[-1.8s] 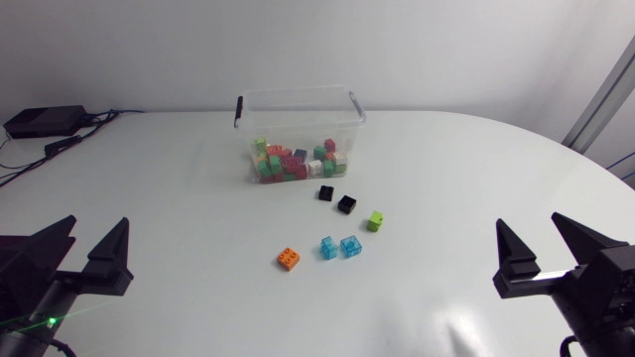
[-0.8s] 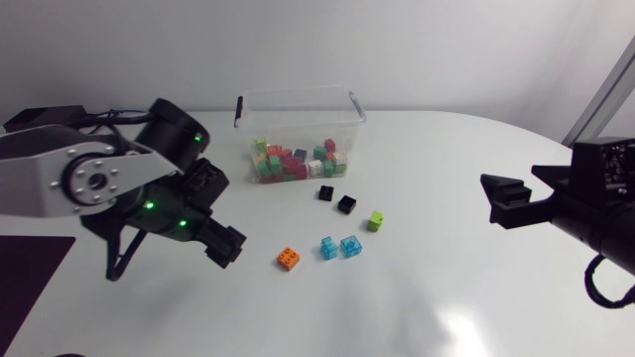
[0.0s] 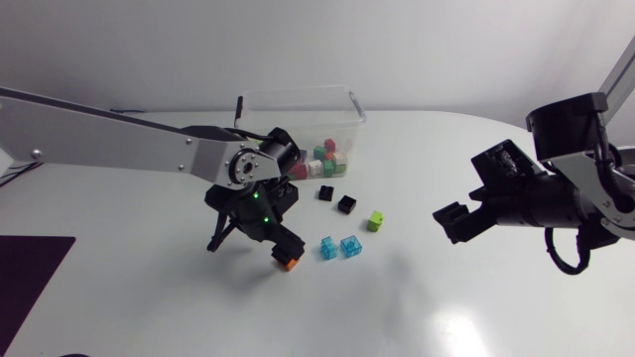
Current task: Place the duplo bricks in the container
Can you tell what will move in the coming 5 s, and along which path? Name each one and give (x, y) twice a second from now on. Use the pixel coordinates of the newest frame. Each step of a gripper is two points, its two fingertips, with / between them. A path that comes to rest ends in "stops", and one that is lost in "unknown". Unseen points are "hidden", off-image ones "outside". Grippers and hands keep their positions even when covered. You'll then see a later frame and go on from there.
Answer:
orange duplo brick: (289, 259) (287, 260) (283, 254) (276, 222) (279, 162) (279, 107) (285, 90) (287, 130) (290, 163) stops
lime green duplo brick: (375, 221) (375, 221) (375, 221) (375, 221) (375, 222) (375, 222) (382, 216) (375, 188) (352, 140) (331, 97) hidden
robot's left gripper: (261, 244)/(288, 266) (278, 250)/(296, 264) (280, 257)/(290, 265) (271, 219)/(282, 227) (275, 158)/(287, 165) (274, 101)/(287, 106) (281, 75)/(293, 79) (263, 75)/(295, 83) (227, 84)/(266, 99) (223, 145)/(257, 170) (238, 193)/(266, 227)
robot's right gripper: (429, 223)/(467, 203) (414, 223)/(449, 202) (400, 226)/(433, 205) (371, 238)/(393, 212) (370, 236)/(385, 211) (369, 232)/(378, 216) (380, 226)/(385, 217) (372, 208)/(377, 197) (345, 125)/(354, 116) (322, 94)/(332, 88) (302, 86)/(313, 80)

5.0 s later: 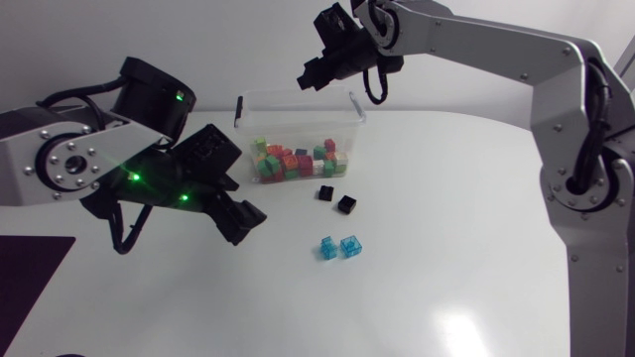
translucent blue duplo brick: (328, 248) (328, 248) (328, 248) (328, 248) hidden hidden (301, 189) (284, 143) (278, 106) (278, 103) hidden
translucent blue duplo brick: (350, 246) (350, 246) (350, 246) (350, 246) (350, 246) (350, 246) (350, 246) (350, 246) (351, 249) (357, 240) (352, 208)
robot's left gripper: (238, 193)/(266, 227) (265, 225)/(289, 261) (295, 226)/(314, 261) (314, 235)/(330, 268) (323, 238)/(337, 264) (321, 252)/(326, 263) (303, 202)/(309, 213) (279, 136)/(289, 145) (269, 110)/(281, 116) (272, 96)/(284, 101) (275, 80)/(286, 84)
robot's right gripper: (302, 86)/(313, 80) (322, 93)/(353, 78) (385, 158)/(415, 138) (398, 220)/(424, 191) (394, 238)/(417, 207) (383, 254)/(401, 220) (361, 273)/(362, 232) (357, 276)/(348, 240) (357, 266)/(348, 246) (364, 263)/(359, 251) (356, 231)/(353, 217)

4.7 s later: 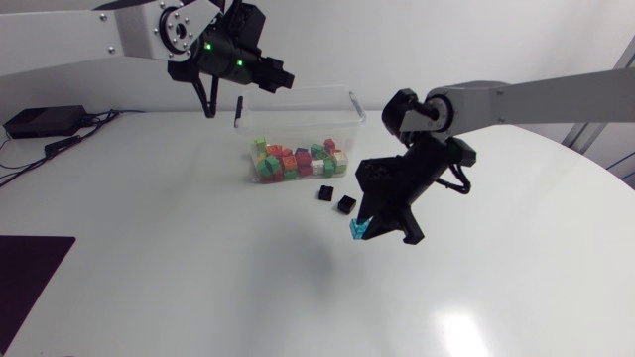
translucent blue duplo brick: (360, 228) (347, 195) (322, 115) (309, 96) (301, 97) (304, 130) (306, 163) hidden hidden hidden hidden
black duplo brick: (325, 193) (325, 193) (325, 193) (325, 193) (325, 193) (325, 193) (325, 193) (325, 193) (325, 193) (324, 194) (307, 184)
robot's left gripper: (275, 82)/(286, 86) (271, 86)/(290, 92) (234, 82)/(268, 93) (212, 121)/(247, 141) (223, 159)/(256, 185) (263, 188)/(292, 214) (288, 185)/(320, 203) (302, 190)/(334, 204) (307, 189)/(338, 199) (315, 192)/(331, 196) (308, 189)/(320, 193)
robot's right gripper: (363, 245)/(359, 232) (348, 212)/(346, 199) (320, 133)/(324, 121) (297, 103)/(304, 96) (296, 100)/(309, 91) (342, 87)/(371, 72) (376, 149)/(407, 132) (378, 169)/(412, 149) (376, 183)/(409, 163) (383, 192)/(415, 171) (367, 210)/(390, 189)

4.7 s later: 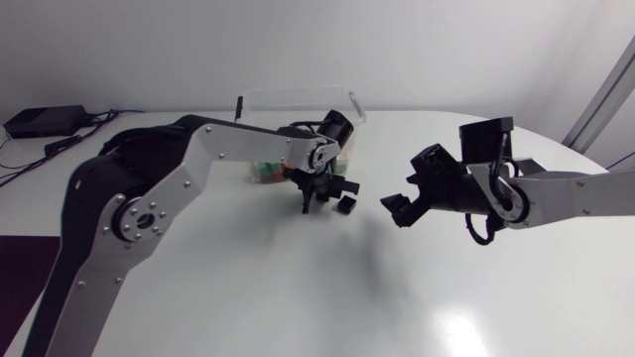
black duplo brick: (323, 194) (297, 176) (278, 156) (270, 130) (263, 105) (272, 85) (289, 159) (286, 158) (282, 158) stops
black duplo brick: (346, 204) (346, 204) (349, 199) (355, 186) (361, 174) (344, 148) (327, 92) (324, 113) (320, 133) (317, 150) (317, 150)
robot's left gripper: (319, 193)/(330, 195) (294, 178)/(306, 182) (269, 150)/(282, 155) (255, 126)/(269, 130) (262, 103)/(274, 105) (268, 81)/(285, 85) (226, 46)/(264, 52) (173, 49)/(217, 59) (157, 76)/(202, 91) (104, 95)/(156, 113) (48, 122)/(110, 142)
robot's right gripper: (379, 207)/(406, 185) (354, 218)/(372, 196) (338, 215)/(354, 194) (339, 213)/(345, 205) (353, 182)/(360, 173) (335, 156)/(344, 148) (319, 100)/(330, 94) (299, 97)/(310, 92) (288, 100)/(311, 87) (363, 72)/(402, 52) (461, 95)/(518, 71)

